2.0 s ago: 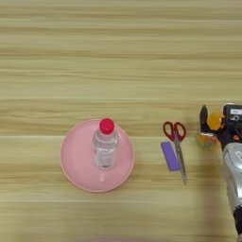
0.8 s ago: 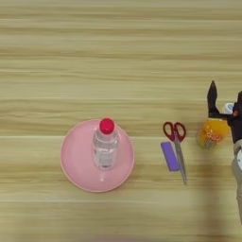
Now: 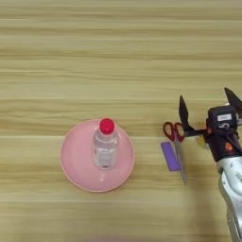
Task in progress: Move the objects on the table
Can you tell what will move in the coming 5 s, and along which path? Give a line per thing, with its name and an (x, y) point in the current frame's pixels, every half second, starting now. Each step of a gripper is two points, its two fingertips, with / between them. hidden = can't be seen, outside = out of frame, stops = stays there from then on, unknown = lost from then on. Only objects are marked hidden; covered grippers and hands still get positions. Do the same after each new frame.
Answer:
purple rectangular block: (171, 156) (171, 156) (171, 156) (171, 156) (171, 156) (171, 156) (171, 156) (171, 156) (171, 156) (168, 156) (165, 156)
black robot gripper: (181, 95)/(225, 87) (171, 112)/(211, 103) (163, 125)/(199, 113) (157, 138)/(191, 126) (153, 146)/(186, 134) (149, 154)/(181, 142) (147, 160)/(178, 148) (147, 166)/(178, 155) (146, 166)/(176, 155) (150, 163)/(173, 155) (154, 161)/(171, 155)

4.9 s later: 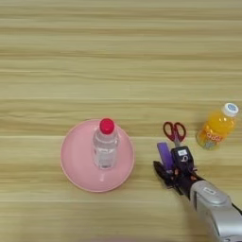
purple rectangular block: (166, 157) (163, 156) (163, 156) (161, 147) (155, 139) (146, 135) (138, 142) (133, 146) (132, 149) (132, 153) (126, 155)
black robot gripper: (154, 161)/(171, 155) (158, 160)/(169, 156) (158, 160)/(169, 156) (156, 152)/(167, 148) (151, 144)/(162, 140) (141, 140)/(152, 136) (133, 147)/(144, 142) (128, 151)/(139, 145) (127, 155)/(137, 148) (129, 158)/(138, 152) (125, 162)/(140, 150)

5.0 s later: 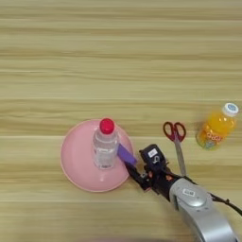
black robot gripper: (125, 162)/(140, 150) (130, 154)/(150, 142) (134, 146)/(161, 134) (142, 141)/(172, 130) (154, 142)/(185, 134) (162, 148)/(192, 142) (162, 153)/(192, 147) (162, 154)/(192, 148) (160, 154)/(189, 148) (151, 155)/(181, 148) (145, 158)/(176, 149)

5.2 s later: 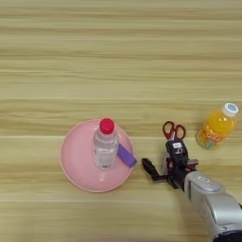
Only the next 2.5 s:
black robot gripper: (143, 159)/(174, 150) (145, 158)/(175, 149) (149, 149)/(179, 140) (146, 140)/(177, 129) (144, 146)/(175, 131) (142, 152)/(172, 132)

